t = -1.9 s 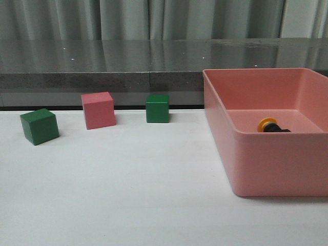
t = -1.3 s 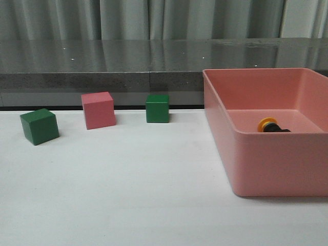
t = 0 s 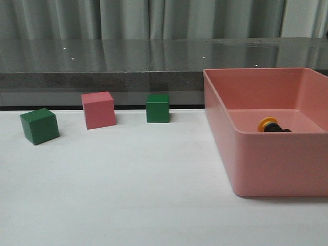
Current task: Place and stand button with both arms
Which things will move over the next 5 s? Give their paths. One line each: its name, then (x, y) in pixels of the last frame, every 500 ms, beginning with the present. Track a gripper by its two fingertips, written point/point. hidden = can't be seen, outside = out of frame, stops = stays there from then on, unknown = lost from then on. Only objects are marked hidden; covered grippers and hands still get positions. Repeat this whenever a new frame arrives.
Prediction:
yellow push button: (276, 131) (276, 131) (276, 132) (225, 100) (173, 68) (133, 121) (125, 149) (126, 152) stops
robot's right gripper: outside (314, 94)/outside (291, 137)/(317, 137) (287, 97)/(306, 98) (211, 39)/(222, 35) (156, 118)/(158, 106) (153, 143)/(154, 130) (149, 111)/(154, 90) outside outside outside

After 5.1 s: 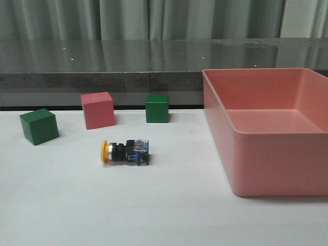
yellow push button: (126, 152) (126, 152) (126, 152) (126, 152) (126, 152) (126, 152) (126, 152) (126, 152) (119, 135) (101, 112) (90, 115)
robot's left gripper: outside outside outside outside (57, 60)/(73, 66) (95, 116)/(102, 130) (111, 135)/(116, 154) (124, 147)/(130, 166) (121, 154)/(122, 164) (95, 80)/(93, 89) (82, 85)/(76, 95)

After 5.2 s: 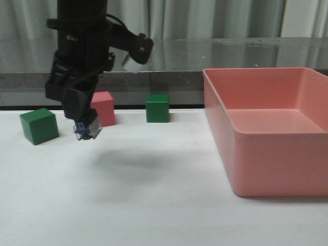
yellow push button: (85, 117) (87, 124) (88, 138) (89, 142) stops
robot's left gripper: (83, 105)/(76, 116) (86, 114)/(77, 125) (88, 128)/(79, 139) (88, 132)/(79, 143) (97, 118)/(81, 140) (96, 64)/(85, 86) outside outside outside outside outside

